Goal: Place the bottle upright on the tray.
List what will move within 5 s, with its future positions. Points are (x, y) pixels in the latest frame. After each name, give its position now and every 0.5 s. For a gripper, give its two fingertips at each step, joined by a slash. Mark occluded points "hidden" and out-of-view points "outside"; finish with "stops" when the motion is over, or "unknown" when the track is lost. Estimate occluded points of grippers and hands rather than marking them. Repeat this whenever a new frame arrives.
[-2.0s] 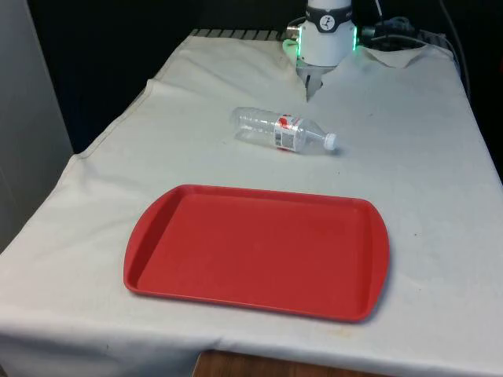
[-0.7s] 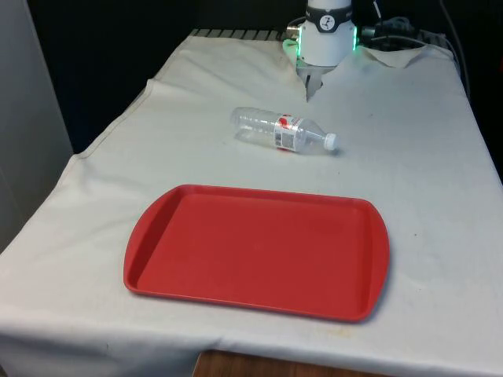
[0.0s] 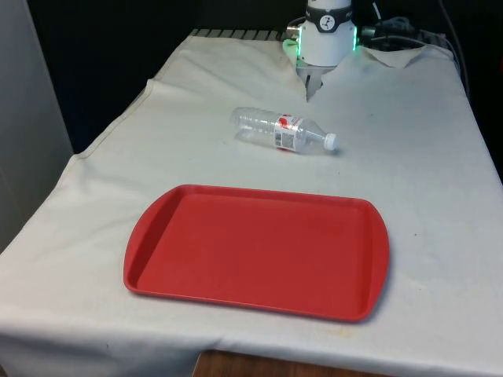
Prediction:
black two-finger gripper: outside (268, 10)/(318, 11) (271, 17)/(321, 16) (278, 28)/(326, 26) (282, 40)/(327, 36) (282, 51)/(325, 46) (281, 61)/(321, 54) (279, 70)/(317, 62) (278, 80)/(314, 70) (278, 88)/(311, 77) (278, 95)/(309, 82)

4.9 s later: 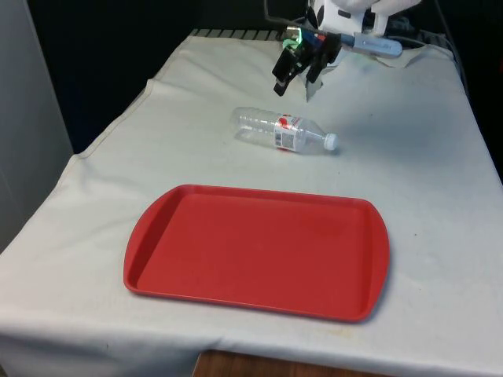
black two-finger gripper: (278, 94)/(310, 81) (279, 100)/(308, 85) (278, 104)/(305, 90) (279, 108)/(303, 93) (281, 115)/(299, 98) (280, 121)/(296, 103) (277, 127)/(291, 107) (276, 133)/(288, 113) (274, 136)/(287, 115) stops

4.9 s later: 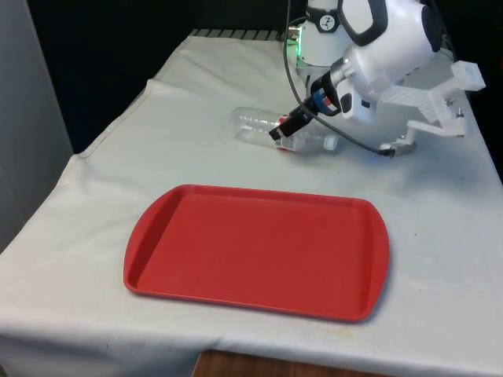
clear plastic bottle: (281, 130) (281, 130) (281, 130) (282, 129) (283, 126) (282, 121) (280, 111) (280, 99) (280, 86) (280, 76) (281, 70)
black two-finger gripper: (272, 137)/(285, 116) (270, 137)/(284, 117) (272, 138)/(285, 118) (276, 137)/(287, 120) (281, 134)/(289, 121) (284, 129)/(290, 118) (282, 118)/(289, 108) (281, 105)/(290, 97) (281, 92)/(291, 85) (281, 81)/(294, 76) (282, 75)/(296, 71)

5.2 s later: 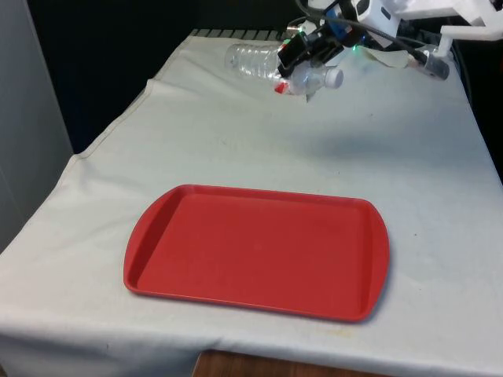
clear plastic bottle: (281, 68) (284, 68) (286, 65) (289, 64) (292, 68) (294, 70) (294, 71) (293, 73) (293, 74) (291, 75) (284, 78)
black two-finger gripper: (283, 74)/(297, 70) (284, 72)/(299, 68) (286, 69)/(302, 66) (288, 67)/(305, 65) (291, 70)/(308, 70) (292, 71)/(309, 72) (291, 73)/(309, 74) (291, 75)/(308, 77) (290, 76)/(307, 79) (288, 76)/(304, 81) (279, 79)/(296, 84)

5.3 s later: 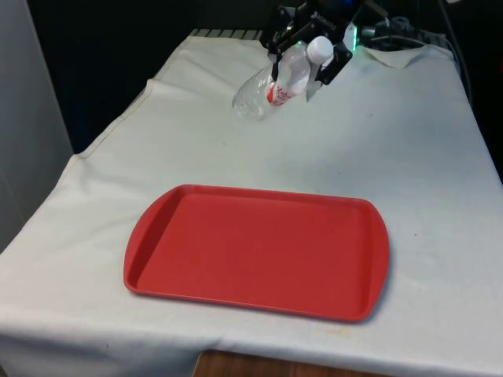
clear plastic bottle: (280, 80) (273, 86) (269, 97) (260, 109) (256, 121) (252, 132) (248, 143) (247, 148) (247, 156) (245, 167) (244, 181)
black two-finger gripper: (274, 80)/(292, 86) (266, 86)/(284, 93) (259, 98)/(277, 105) (250, 112)/(270, 119) (245, 123)/(266, 130) (240, 134)/(262, 141) (235, 144)/(257, 151) (233, 148)/(255, 154) (231, 154)/(254, 160) (229, 164)/(252, 171) (227, 175)/(250, 182)

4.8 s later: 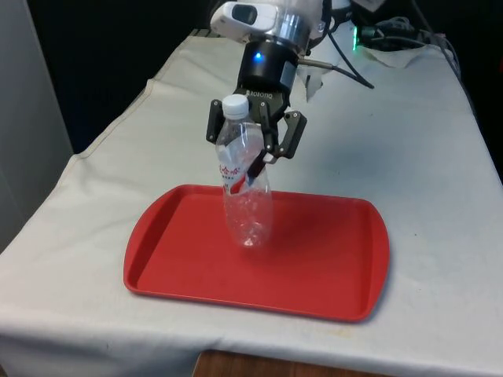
clear plastic bottle: (244, 174) (243, 185) (241, 188) (237, 193) (235, 198) (236, 199) (236, 202) (235, 209) (244, 213) (248, 215) (249, 210)
black two-finger gripper: (228, 170)/(251, 177) (226, 180)/(248, 187) (224, 183)/(247, 190) (220, 188)/(243, 195) (218, 193)/(241, 200) (217, 194)/(244, 202) (215, 193)/(255, 204) (211, 187)/(271, 202) (217, 189)/(279, 204) (218, 187)/(280, 202) (219, 185)/(282, 199)

